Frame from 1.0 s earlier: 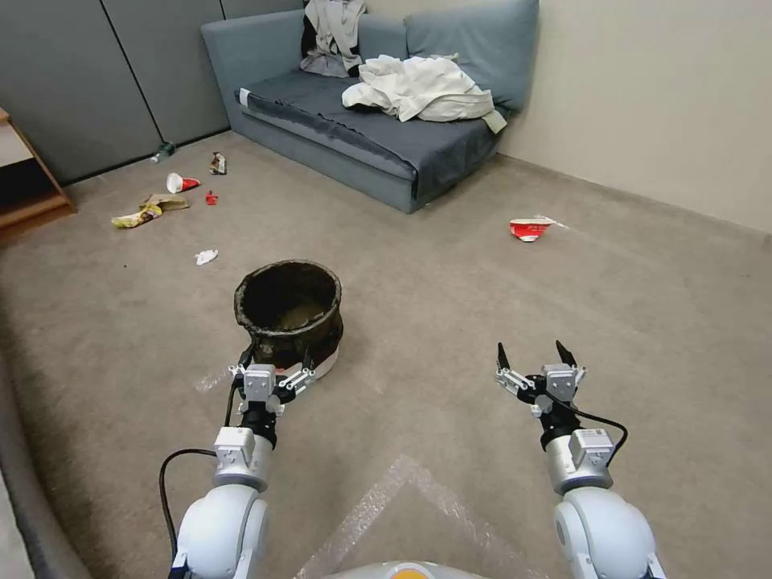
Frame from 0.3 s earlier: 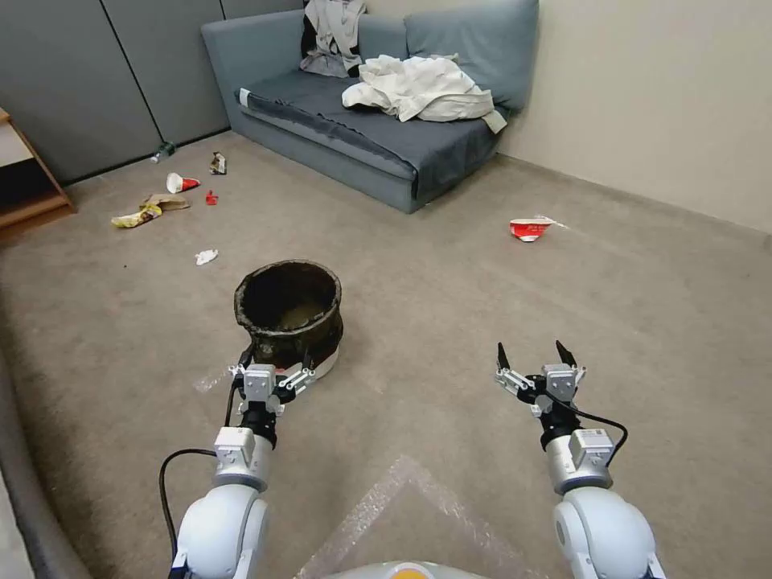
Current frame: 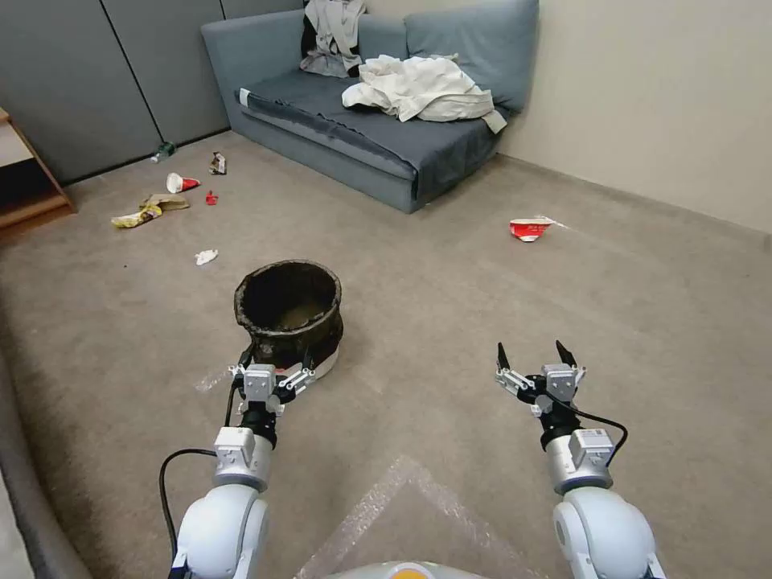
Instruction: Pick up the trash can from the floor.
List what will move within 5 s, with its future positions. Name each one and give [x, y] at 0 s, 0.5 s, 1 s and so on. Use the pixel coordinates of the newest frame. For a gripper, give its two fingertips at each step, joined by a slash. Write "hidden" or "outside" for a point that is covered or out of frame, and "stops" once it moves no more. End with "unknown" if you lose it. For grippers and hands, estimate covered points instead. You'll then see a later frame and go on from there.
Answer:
trash can with black liner: [291, 320] [291, 320] [291, 320] [291, 320] [317, 314] [341, 312] [364, 311] [361, 334] [358, 359] [357, 378] [357, 378]
robot's left gripper: [256, 342]/[312, 345] [217, 331]/[281, 331] [166, 315]/[244, 315] [171, 320]/[248, 321] [173, 323]/[249, 325] [172, 320]/[248, 322] [165, 321]/[242, 320] [164, 321]/[241, 320] [165, 321]/[241, 321] [191, 321]/[258, 321] [240, 320]/[292, 319]
robot's right gripper: [557, 338]/[500, 340] [570, 326]/[506, 325] [585, 326]/[516, 322] [579, 328]/[511, 326] [580, 329]/[511, 326] [580, 330]/[512, 327] [578, 332]/[511, 329] [577, 333]/[510, 330] [575, 334]/[508, 331] [566, 334]/[500, 332] [560, 347]/[497, 346]

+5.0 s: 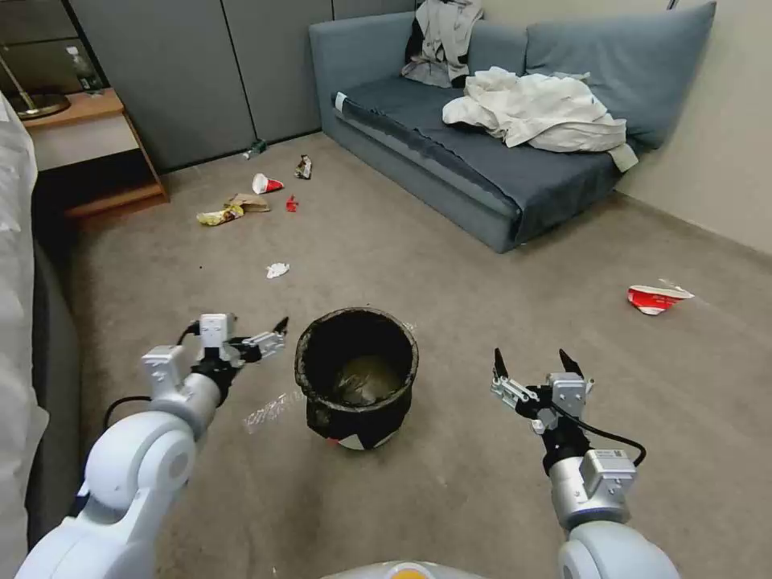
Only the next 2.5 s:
robot's left gripper: [240, 320]/[292, 319] [277, 346]/[325, 346] [282, 353]/[329, 351] [294, 362]/[322, 360] [307, 364]/[311, 364] [314, 340]/[317, 339]

